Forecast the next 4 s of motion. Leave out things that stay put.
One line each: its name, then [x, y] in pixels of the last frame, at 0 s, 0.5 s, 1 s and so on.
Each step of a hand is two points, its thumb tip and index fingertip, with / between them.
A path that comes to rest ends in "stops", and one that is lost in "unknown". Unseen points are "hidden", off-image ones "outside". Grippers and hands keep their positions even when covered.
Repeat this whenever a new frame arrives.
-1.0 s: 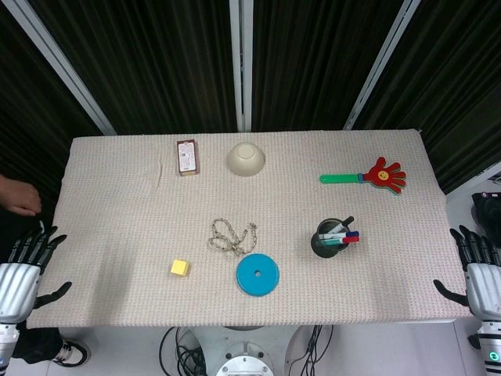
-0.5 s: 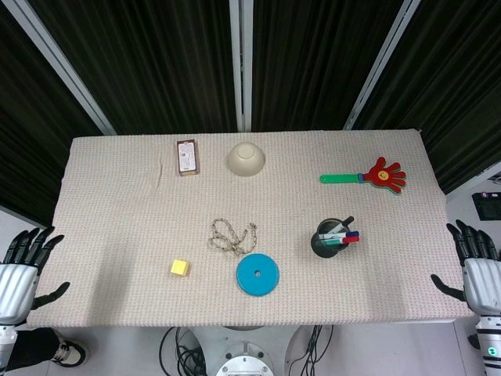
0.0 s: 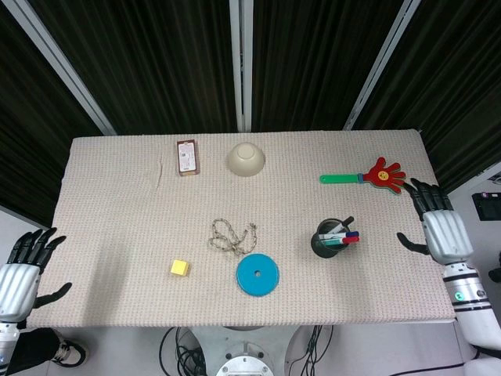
white marker with black cap: [339, 227] [339, 227] [339, 227] [339, 226] [339, 226] [339, 225] [347, 212] [368, 205] [372, 220]
left robot hand: [71, 284]/[65, 237] [67, 284]/[59, 238] stops
right robot hand: [398, 233]/[403, 183] [354, 223]/[348, 195] [346, 223]/[344, 203] [343, 223]/[343, 210] [343, 222]/[345, 215] [345, 222]/[347, 216] [358, 213]/[359, 206] [379, 208]/[379, 201] [383, 221]/[382, 215]

